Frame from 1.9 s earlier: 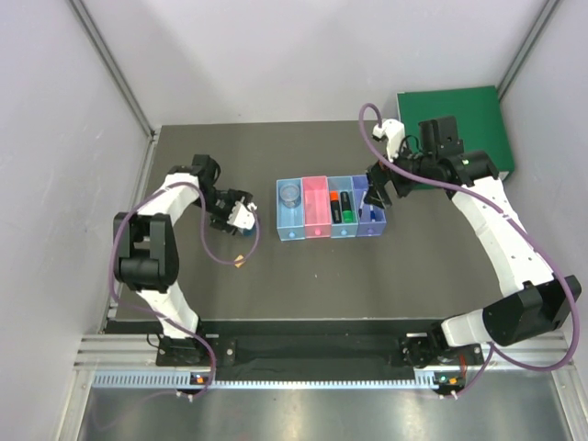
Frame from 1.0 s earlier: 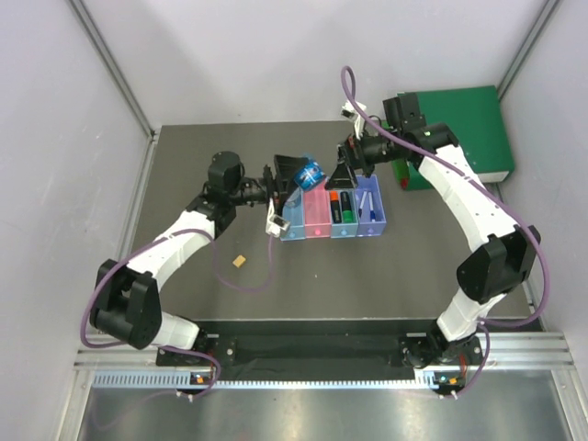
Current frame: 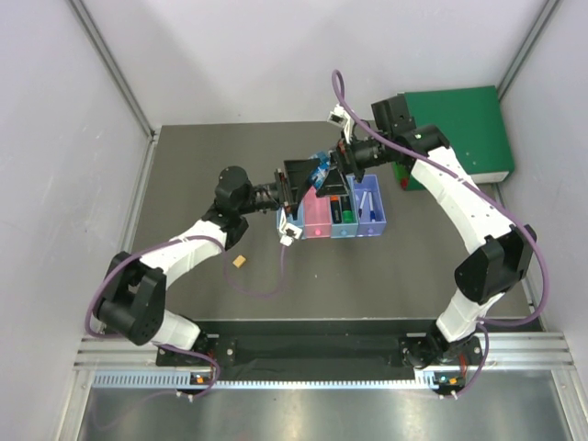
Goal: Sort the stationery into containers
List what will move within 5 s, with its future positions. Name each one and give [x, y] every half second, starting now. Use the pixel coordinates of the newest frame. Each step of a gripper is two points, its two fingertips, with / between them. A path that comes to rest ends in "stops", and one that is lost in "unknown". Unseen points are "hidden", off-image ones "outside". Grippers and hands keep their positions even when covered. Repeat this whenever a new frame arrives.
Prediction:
robot's left gripper: [320, 162]/[319, 174] [322, 164]/[322, 172] [320, 165]/[321, 172] [303, 157]/[309, 176] [313, 151]/[313, 188] [318, 173]/[311, 204] [321, 171]/[315, 196] [324, 171]/[316, 187] stops
robot's right gripper: [316, 194]/[326, 178] [316, 195]/[325, 179] [317, 193]/[323, 182] [323, 193]/[332, 181] [336, 200]/[345, 179] [343, 199]/[351, 175] [345, 205]/[353, 180] [340, 199]/[349, 174] [339, 199]/[348, 175] [338, 196]/[347, 171] [334, 194]/[344, 169]

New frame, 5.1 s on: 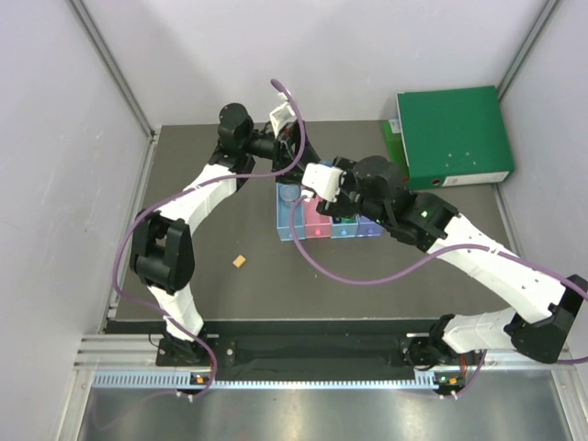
blue round jar with patterned lid: [322, 173] [318, 172] [312, 170] [310, 169] [311, 171] [313, 169] [314, 167] [316, 166] [316, 163] [310, 152] [307, 140]
robot's left gripper: [326, 170]/[318, 183] [324, 167]/[316, 181] [327, 169]/[320, 181] [326, 169]/[319, 182] [323, 165]/[315, 180] [322, 165]/[315, 178] [320, 163]/[312, 179] [319, 164]/[312, 177] [317, 164]/[311, 177] [297, 152]/[293, 163] [303, 136]/[299, 148]
robot's right gripper: [334, 194]/[343, 169] [331, 191]/[341, 167] [318, 193]/[325, 168] [317, 191]/[325, 167] [321, 191]/[329, 167] [324, 190]/[332, 166] [325, 186]/[333, 161] [325, 182]/[333, 157] [325, 183]/[339, 146] [360, 162]/[387, 129] [369, 162]/[397, 129]

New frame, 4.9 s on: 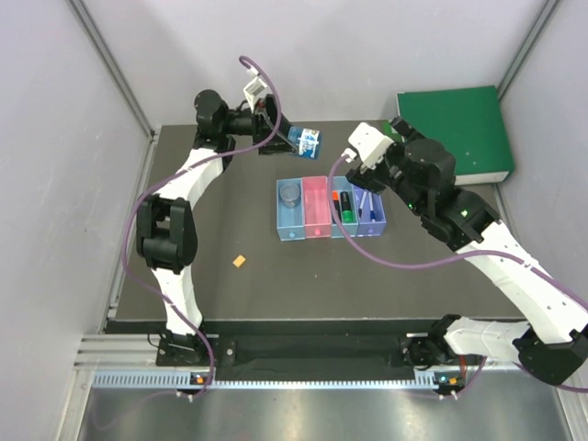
blue round jar with patterned lid: [305, 142] [322, 121] [313, 172] [313, 186] [316, 193] [316, 195] hidden hidden hidden hidden hidden
robot's left gripper: [302, 137]/[298, 149] [309, 112]/[321, 133] [305, 166]/[301, 187] [309, 172]/[301, 192] [321, 180]/[310, 199] [317, 178]/[304, 195] [323, 186]/[309, 201] [322, 185]/[309, 201] [321, 182]/[309, 199] [321, 178]/[310, 196] [323, 180]/[308, 204]
robot's right gripper: [368, 162]/[397, 129] [372, 158]/[402, 126] [387, 167]/[415, 134] [404, 169]/[435, 138] [408, 171]/[440, 141] [412, 173]/[446, 144] stops

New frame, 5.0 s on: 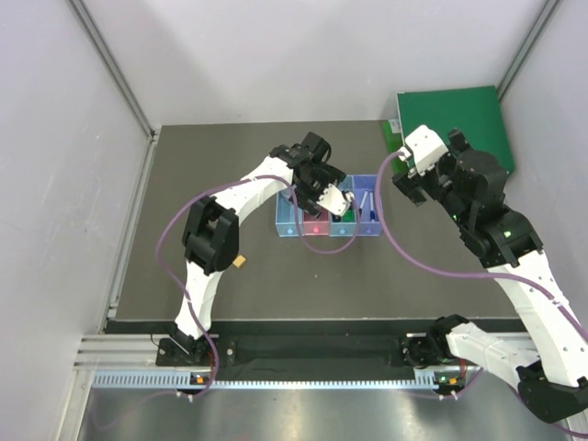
robot's left gripper: [324, 179]/[308, 204] [324, 172]/[313, 199] [260, 196]/[256, 229] [246, 243]/[248, 268] [242, 243]/[248, 265] [236, 246]/[245, 266] [241, 261]/[243, 265] [263, 207]/[264, 209] [324, 193]/[325, 196] [321, 204]/[321, 207] [316, 195]/[321, 219]
robot's right gripper: [412, 173]/[448, 146] [415, 174]/[451, 147] [415, 174]/[452, 147] [419, 168]/[458, 141] [419, 170]/[459, 143] [420, 169]/[459, 143] [420, 169]/[460, 143] [422, 168]/[462, 143] stops

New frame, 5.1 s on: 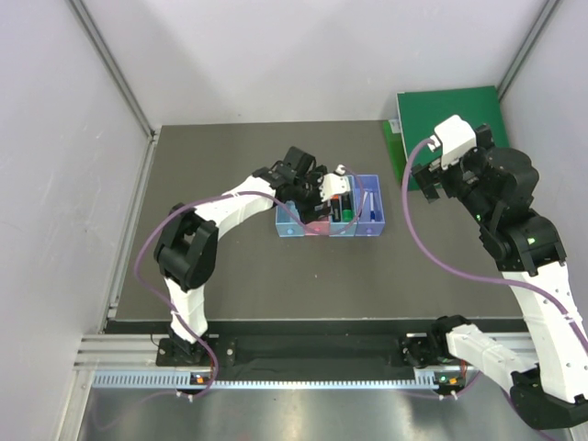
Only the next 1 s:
robot's left gripper: [317, 194]/[321, 219] [266, 148]/[289, 175] [198, 167]/[230, 187]
robot's right gripper: [424, 168]/[465, 144] [410, 186]/[445, 159] [421, 190]/[461, 165]

